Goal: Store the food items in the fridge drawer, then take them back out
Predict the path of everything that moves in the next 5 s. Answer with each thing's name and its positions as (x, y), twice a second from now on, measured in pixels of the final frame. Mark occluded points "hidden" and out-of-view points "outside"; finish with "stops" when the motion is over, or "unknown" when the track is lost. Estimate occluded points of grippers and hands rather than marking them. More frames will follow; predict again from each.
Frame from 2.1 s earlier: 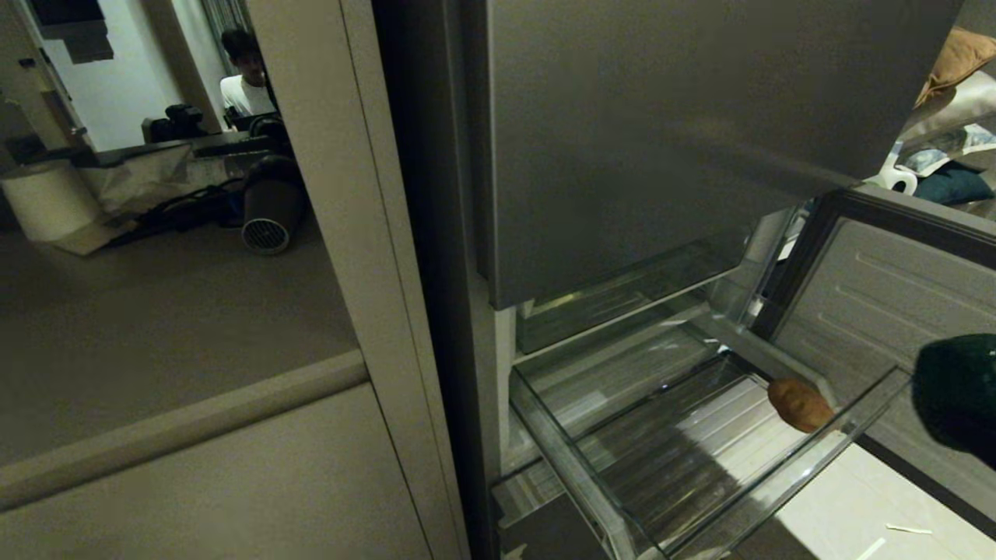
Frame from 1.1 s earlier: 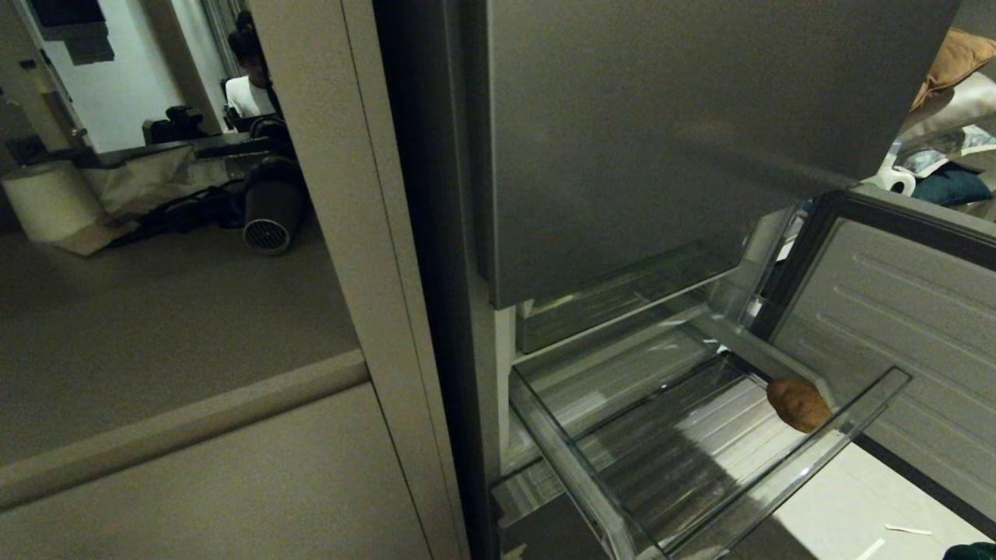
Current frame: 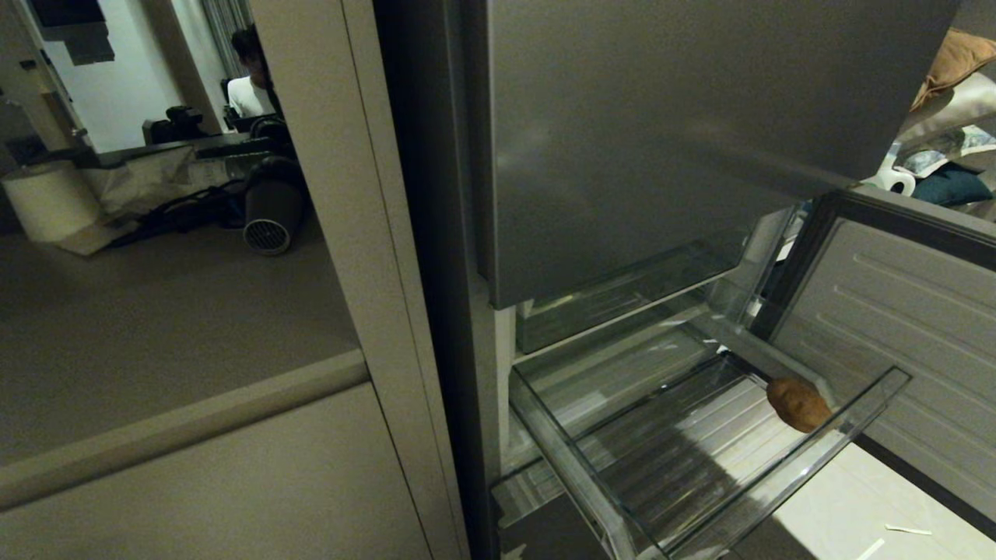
green bell pepper: hidden hidden hidden hidden hidden (861, 446) (755, 460) (675, 453) (594, 434) (520, 396) (479, 309)
brown potato: (798, 404) (877, 438) (979, 493) (994, 502) (994, 502) hidden hidden hidden hidden hidden hidden
robot's right gripper: outside outside outside outside outside (921, 473) (747, 464) (689, 473) (598, 443) (521, 419) (474, 325)

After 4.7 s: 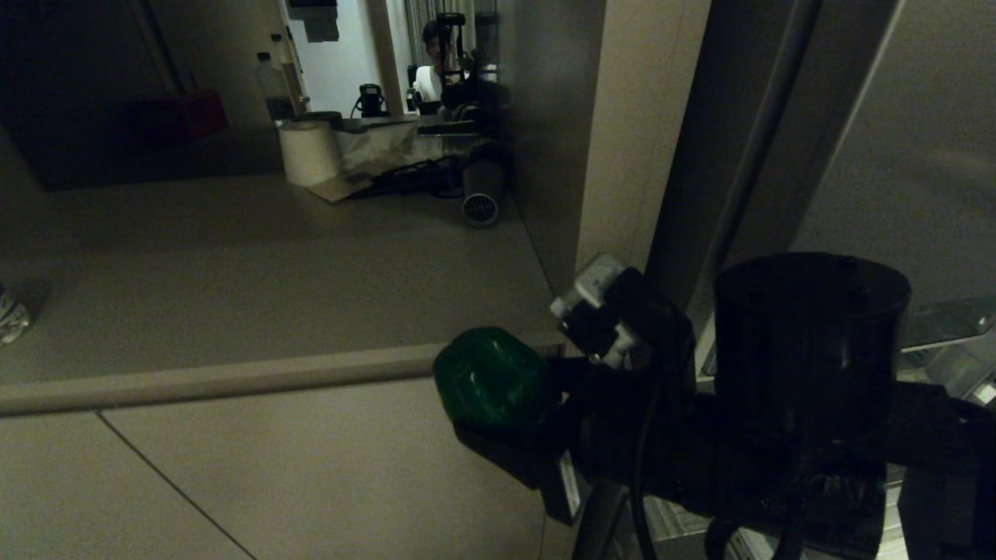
green bell pepper: (496, 383) (472, 278) (472, 249) (463, 259) (466, 256) (475, 241) (475, 234) stops
robot's right gripper: (499, 394) (470, 295) (465, 265) (458, 266) (463, 259) (472, 251) (473, 254) (472, 241) (472, 251) (516, 312) (650, 408)

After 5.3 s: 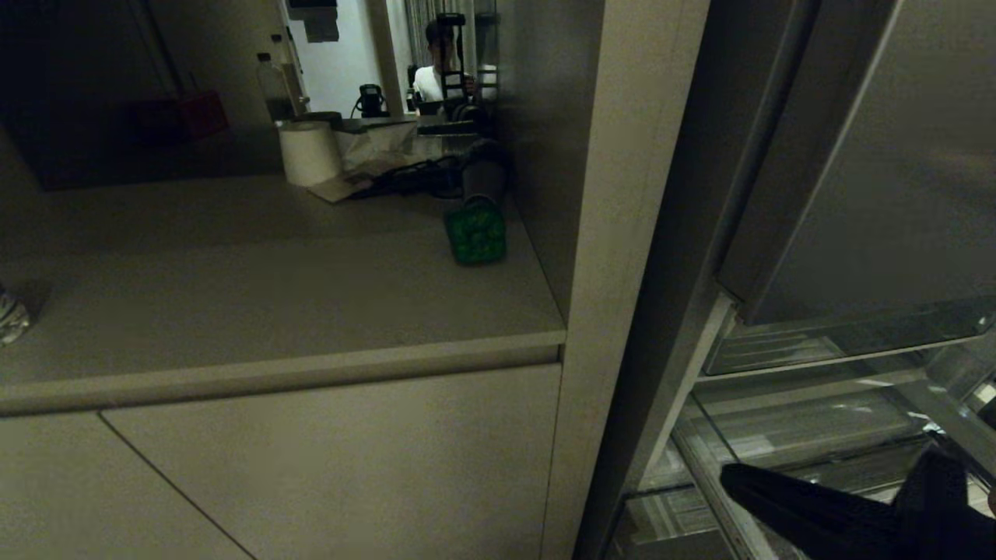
green bell pepper: (476, 233) (476, 233) (476, 233) (476, 233) (397, 241) (206, 278) (151, 297) (101, 334) (98, 336) stops
brown potato: (994, 502) (994, 502) (994, 502) (994, 502) (935, 465) (762, 392) (739, 390) (760, 422) stops
robot's right gripper: (759, 491) (994, 415) outside outside outside outside outside outside outside outside (934, 364)

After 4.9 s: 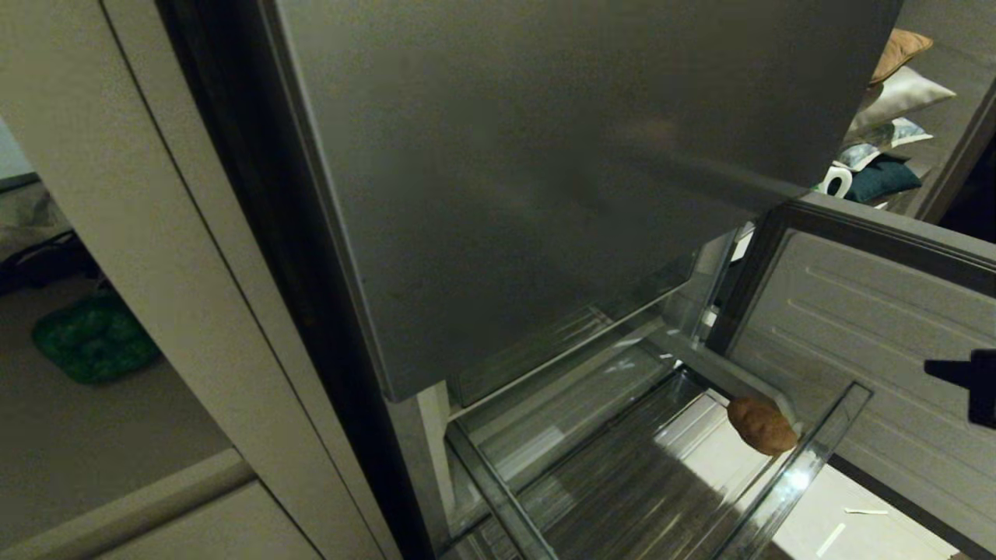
robot's right gripper: (954, 368) (856, 400) (820, 388) (807, 387) (786, 383) (768, 386) (758, 393) (753, 402) (750, 407) (751, 413) (755, 421)

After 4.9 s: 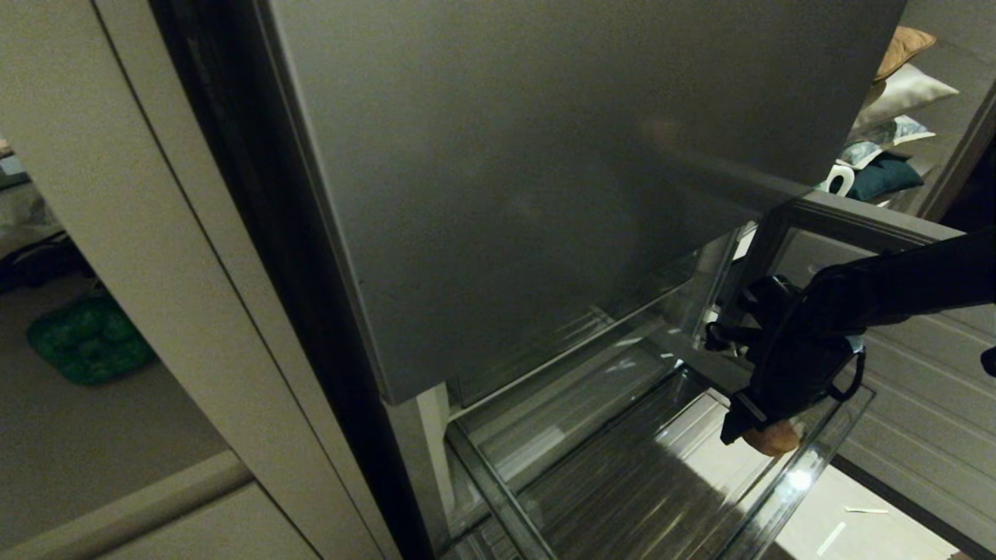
brown potato: (763, 426) (763, 428) (763, 428) (761, 429) (758, 429) (757, 410) (752, 394) (745, 387) (746, 382) (759, 378) (779, 375)
robot's right gripper: (754, 418) (757, 426) (761, 430) (764, 431) (764, 428) (763, 416) (755, 391) (746, 386) (747, 382) (761, 375) (783, 376)

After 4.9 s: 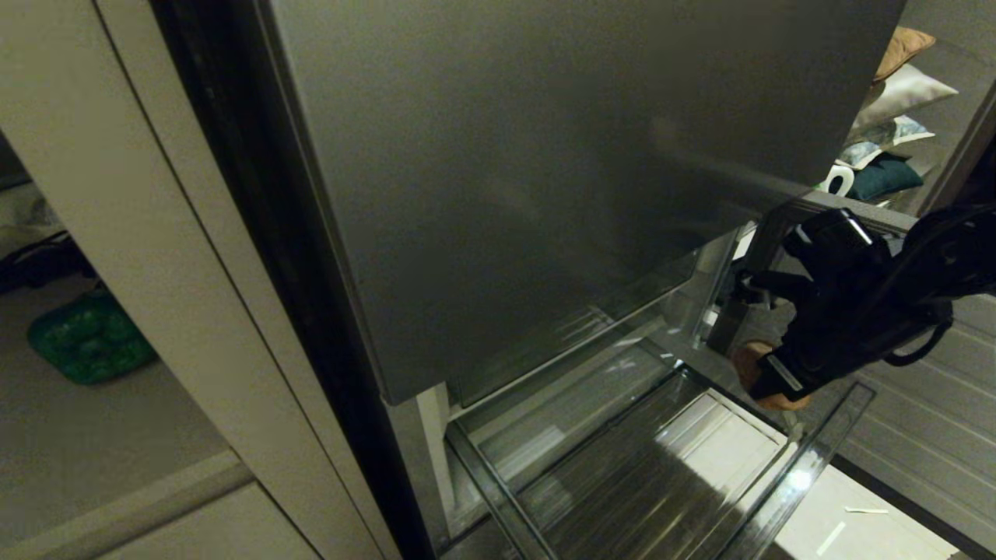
brown potato: (770, 375) (805, 380) (839, 396) (864, 414) (895, 449) (911, 474) (916, 465) (926, 465) (946, 483) (967, 505) (993, 548)
robot's right gripper: (775, 374) (812, 377) (857, 403) (880, 425) (912, 464) (919, 494) (928, 483) (931, 486) (942, 489) (979, 520) outside

